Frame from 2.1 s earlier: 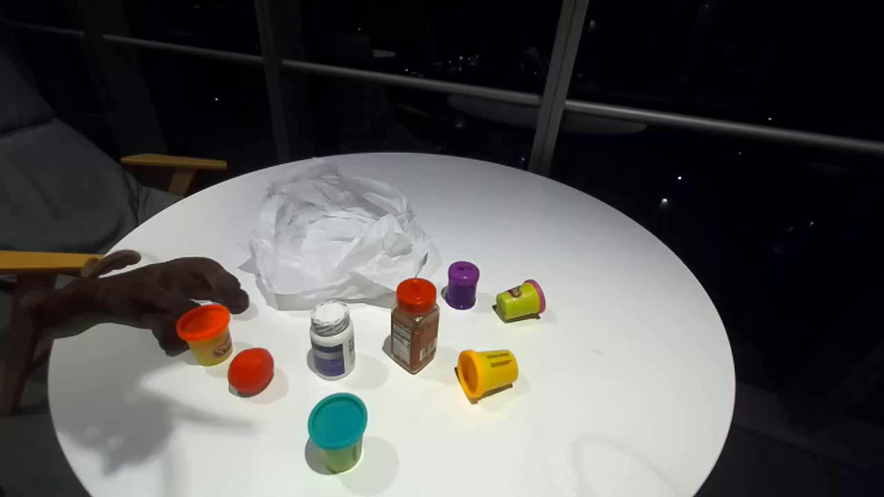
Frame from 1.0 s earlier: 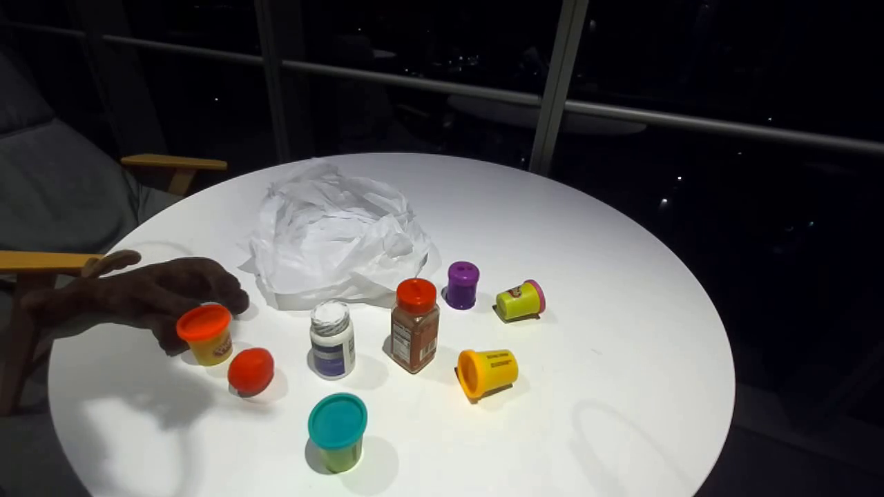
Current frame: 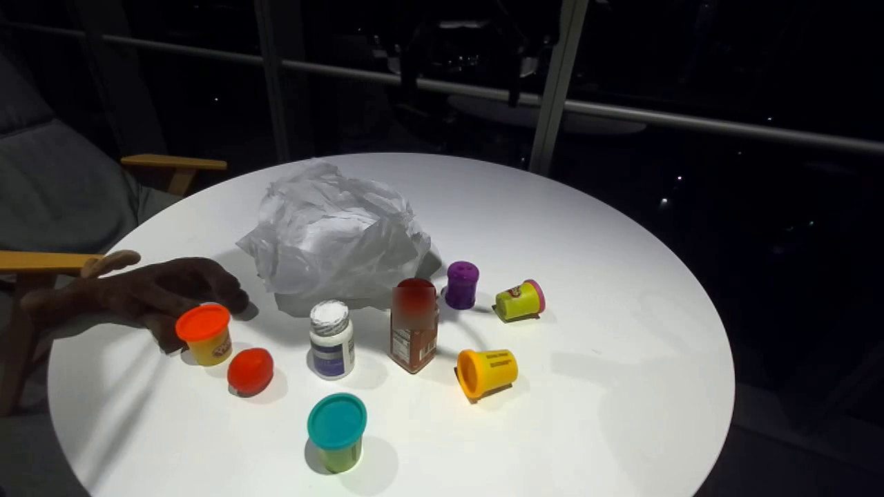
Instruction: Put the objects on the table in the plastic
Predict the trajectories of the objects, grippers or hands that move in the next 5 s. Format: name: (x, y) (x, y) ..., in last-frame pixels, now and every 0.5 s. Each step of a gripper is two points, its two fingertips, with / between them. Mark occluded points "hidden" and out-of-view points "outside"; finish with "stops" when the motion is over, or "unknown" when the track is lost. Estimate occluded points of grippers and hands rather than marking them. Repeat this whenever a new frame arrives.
lime green Play-Doh tub with pink lid: (521, 301) (521, 301) (521, 301) (521, 301) (521, 301) (521, 301) (521, 302) (524, 308) (534, 311) (523, 270) (440, 219)
gripper: (517, 108)/(420, 105) (540, 131)/(458, 121) (540, 128)/(459, 119) (530, 180)/(457, 162) (544, 259)/(484, 231) (546, 300)/(497, 268) (574, 317)/(527, 282) (560, 331)/(513, 296) (550, 329)/(528, 312) (554, 290)/(533, 276) (452, 215)/(431, 208)

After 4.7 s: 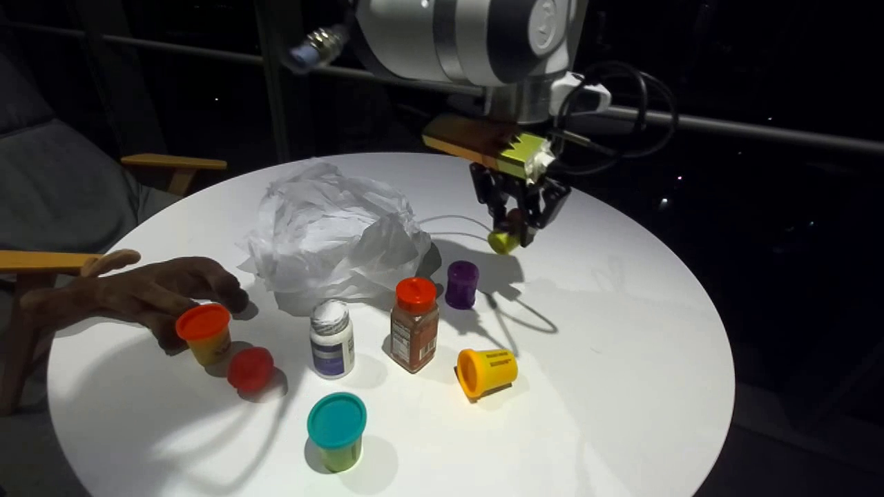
lime green Play-Doh tub with pink lid: (508, 233) (381, 207) (326, 202) (334, 215) (341, 225) stops
gripper: (525, 245)/(503, 236) (385, 204)/(364, 198) (315, 203)/(292, 199) (344, 221)/(323, 218) (356, 220)/(324, 215) (366, 193)/(316, 184) (419, 176)/(365, 166) (451, 221)/(396, 214) (487, 264)/(435, 252) (501, 273)/(447, 259) (506, 289)/(449, 272)

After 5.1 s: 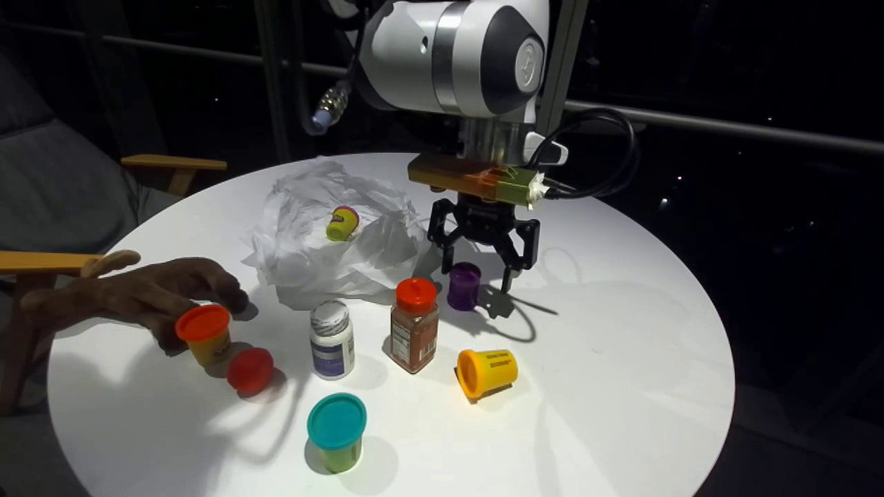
purple container: (464, 286) (471, 288) (441, 218) (387, 195) (350, 213) (360, 236) stops
gripper: (505, 292)/(450, 275) (486, 295)/(458, 286) (467, 232)/(441, 225) (382, 169)/(358, 167) (360, 224)/(338, 221) (379, 238)/(349, 234) (379, 188)/(331, 184) (395, 147)/(337, 146) (450, 228)/(372, 211) (455, 303)/(375, 277) (454, 311)/(382, 291)

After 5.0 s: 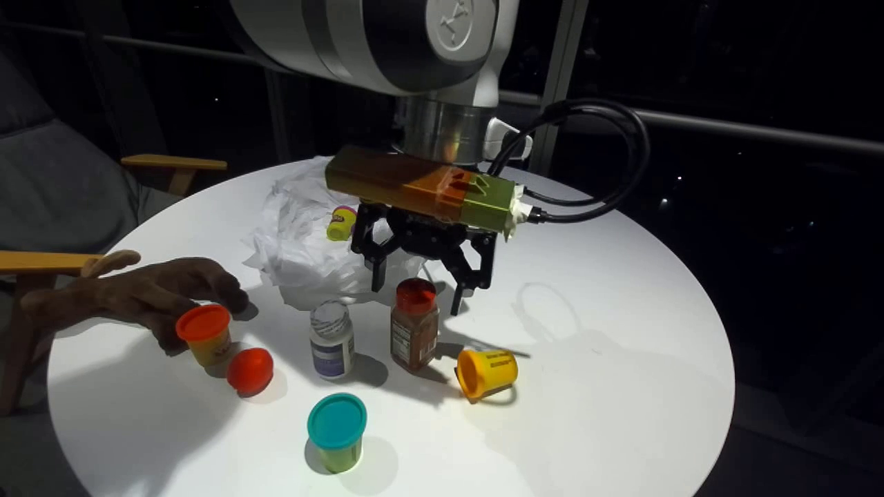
spice jar with red lid: (414, 326) (415, 326) (417, 323) (388, 244) (359, 180) (326, 216) (334, 230) (359, 240) (372, 243) stops
gripper: (454, 311)/(382, 291) (456, 320)/(393, 300) (436, 320)/(404, 309) (419, 204)/(389, 199) (377, 171)/(348, 168) (343, 216)/(314, 212) (339, 220)/(312, 215) (381, 237)/(355, 233) (397, 233)/(355, 229) (407, 168)/(349, 163) (466, 176)/(400, 164)

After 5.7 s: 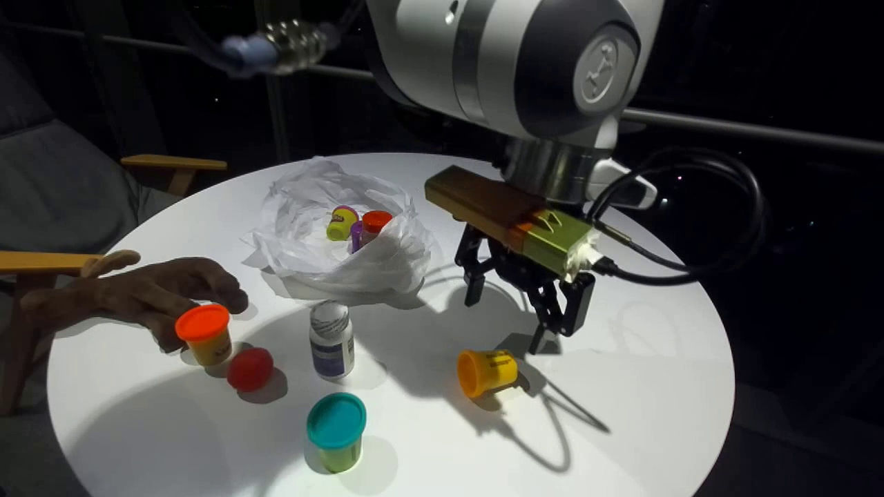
yellow Play-Doh tub with light orange lid: (486, 373) (489, 371) (492, 369) (480, 341) (410, 208) (332, 195) (329, 221) (326, 246) stops
gripper: (535, 350)/(474, 308) (531, 378)/(473, 331) (508, 396)/(475, 366) (512, 366)/(490, 347) (430, 221)/(410, 211) (323, 201)/(304, 194) (339, 252)/(321, 247) (344, 241)/(312, 233) (350, 189)/(300, 178) (388, 192)/(329, 181) (428, 295)/(359, 271)

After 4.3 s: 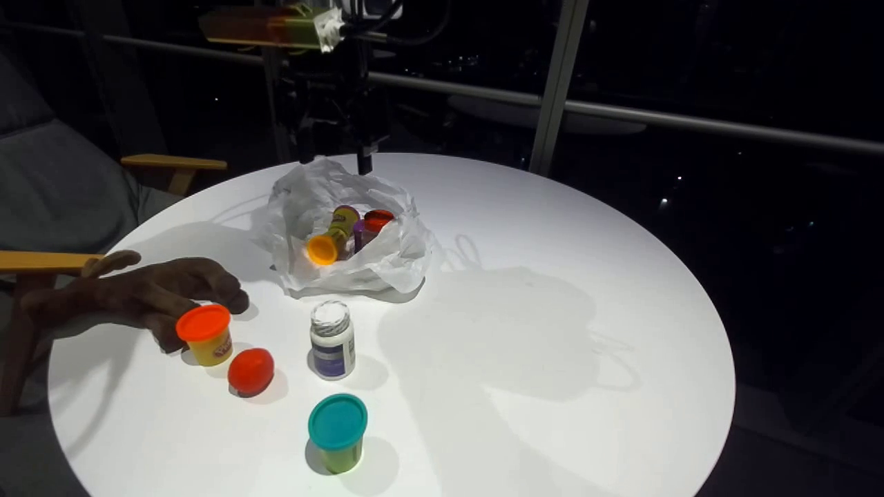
white pill bottle with purple label: (331, 341) (331, 341) (327, 340) (321, 340) (321, 343) (322, 345) (322, 345) (327, 349) (333, 299) (299, 170) (303, 166)
gripper: (365, 172)/(311, 163) (418, 250)/(353, 232) (417, 324)/(345, 297) (386, 337)/(313, 313) (378, 313)/(308, 291) (356, 307)/(283, 285) (364, 331)/(289, 312) (362, 351)/(300, 338) (353, 319)/(317, 312) (313, 163)/(276, 161) (312, 158)/(282, 156)

